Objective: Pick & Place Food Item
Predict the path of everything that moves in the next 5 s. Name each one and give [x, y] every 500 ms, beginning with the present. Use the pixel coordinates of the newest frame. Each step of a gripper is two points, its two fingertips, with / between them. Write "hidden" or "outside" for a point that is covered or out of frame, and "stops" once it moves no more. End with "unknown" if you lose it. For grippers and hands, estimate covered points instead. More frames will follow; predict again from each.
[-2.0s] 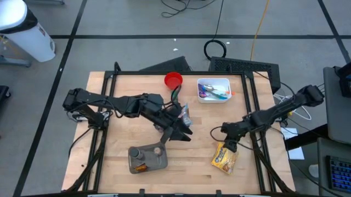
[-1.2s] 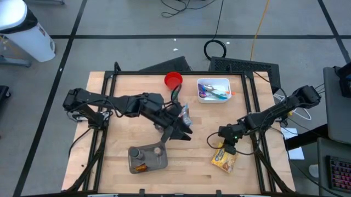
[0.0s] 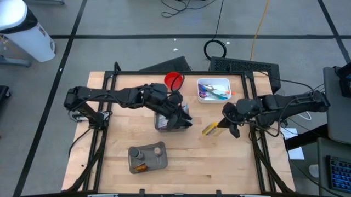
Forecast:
yellow snack bag: [214, 129] [201, 122] [194, 122] [192, 121] [191, 120] [190, 120] [191, 120] [192, 120] [192, 120] [194, 117] [199, 115]
robot's left gripper: [192, 119]/[192, 125] [194, 110]/[195, 117] [192, 110]/[193, 117] [192, 110]/[193, 117] [194, 113]/[194, 113] [194, 115]/[194, 115] [194, 116]/[194, 116] [195, 116]/[195, 116] [195, 115]/[195, 115] [194, 115]/[194, 115] [195, 104]/[195, 107]
robot's right gripper: [217, 127]/[217, 127] [206, 120]/[206, 120] [198, 117]/[198, 117] [196, 116]/[196, 116] [196, 116]/[196, 116] [198, 115]/[197, 111] [205, 115]/[204, 108] [206, 118]/[205, 111] [206, 118]/[206, 116] stops

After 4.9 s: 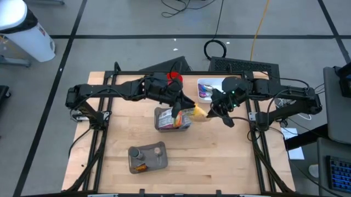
yellow snack bag: [197, 113] [205, 123] [201, 130] [201, 130] [201, 129] [201, 128] [200, 125] [193, 116] [176, 102] [167, 100] [170, 101]
robot's left gripper: [195, 104]/[195, 107] [194, 95]/[194, 102] [197, 104]/[196, 110] [198, 114]/[197, 120] [200, 116]/[198, 121] [202, 118]/[200, 122] [201, 121]/[201, 121] [194, 110]/[194, 110] [175, 94]/[175, 94] [159, 91]/[159, 91] [173, 104]/[173, 104]
robot's right gripper: [207, 117]/[207, 117] [211, 122]/[211, 122] [207, 128]/[207, 128] [205, 129]/[205, 129] [203, 127]/[203, 127] [203, 126]/[203, 126] [204, 127]/[204, 127] [211, 119]/[207, 117] [213, 99]/[211, 93] [210, 96]/[210, 90] [208, 101]/[207, 96]

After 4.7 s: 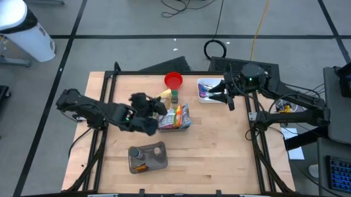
yellow snack bag: [164, 100] [174, 102] [183, 103] [191, 105] [193, 107] [193, 113] [194, 112] [195, 110] [195, 110] [197, 108] [190, 109]
robot's left gripper: [161, 96]/[161, 96] [184, 105]/[184, 105] [189, 99]/[189, 99] [191, 100]/[191, 100] [197, 103]/[199, 106] [189, 94]/[192, 100] [191, 98]/[193, 104] [193, 102]/[194, 108] [192, 105]/[192, 106] [192, 106]/[192, 106] [187, 104]/[187, 104]
robot's right gripper: [209, 97]/[208, 92] [206, 104]/[204, 99] [199, 101]/[197, 96] [198, 99]/[198, 99] [199, 101]/[199, 101] [200, 104]/[200, 104] [199, 102]/[199, 102] [198, 103]/[198, 103] [198, 104]/[198, 104] [198, 103]/[198, 103] [201, 99]/[198, 95]

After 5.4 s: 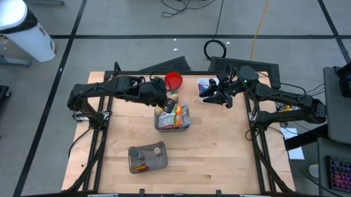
yellow snack bag: [166, 104] [161, 109] [161, 115] [161, 117] [163, 118] stops
robot's left gripper: [169, 100]/[169, 100] [159, 103]/[159, 103] [157, 108]/[157, 108] [158, 109]/[158, 109] [165, 113]/[165, 113] [170, 114]/[171, 114] [173, 109]/[174, 109] [174, 110]/[178, 110] [178, 83]/[180, 85] [173, 61]/[175, 66] [170, 80]/[171, 84]
robot's right gripper: [203, 100]/[199, 96] [204, 103]/[200, 99] [204, 104]/[201, 101] [204, 104]/[201, 101] [204, 105]/[201, 101] [204, 105]/[201, 102] [204, 105]/[201, 102] [204, 105]/[201, 102] [201, 106]/[199, 103] [199, 91]/[199, 88] [202, 78]/[203, 75]

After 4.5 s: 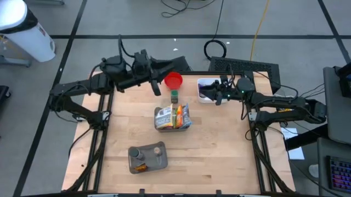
robot's left gripper: [173, 61]/[175, 66] [170, 80]/[171, 84] [173, 84]/[174, 88] [172, 73]/[174, 80] [175, 86]/[176, 94] [175, 88]/[176, 96] [176, 91]/[176, 99] [176, 89]/[177, 97] [176, 87]/[177, 95] [174, 86]/[175, 94] [174, 88]/[174, 97]
robot's right gripper: [199, 91]/[199, 88] [202, 78]/[203, 75] [198, 76]/[199, 73] stops

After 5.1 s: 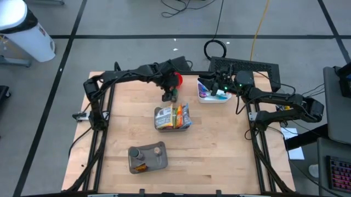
spice jar with green lid: [174, 95] [168, 97] [163, 99] stops
robot's left gripper: [174, 89]/[174, 97] [174, 89]/[174, 97] [170, 84]/[171, 92] [161, 68]/[165, 76] [147, 72]/[158, 79] [150, 90]/[163, 89] [157, 96]/[169, 92] [159, 104]/[169, 100] [160, 105]/[169, 101] [162, 104]/[168, 101] [157, 100]/[164, 99]
robot's right gripper: [198, 78]/[199, 75] [198, 78]/[198, 76] [198, 78]/[199, 75] [198, 78]/[199, 75] [197, 80]/[198, 77] [198, 82]/[198, 78] [201, 85]/[200, 82] [201, 88]/[200, 85] [201, 89]/[200, 86] stops

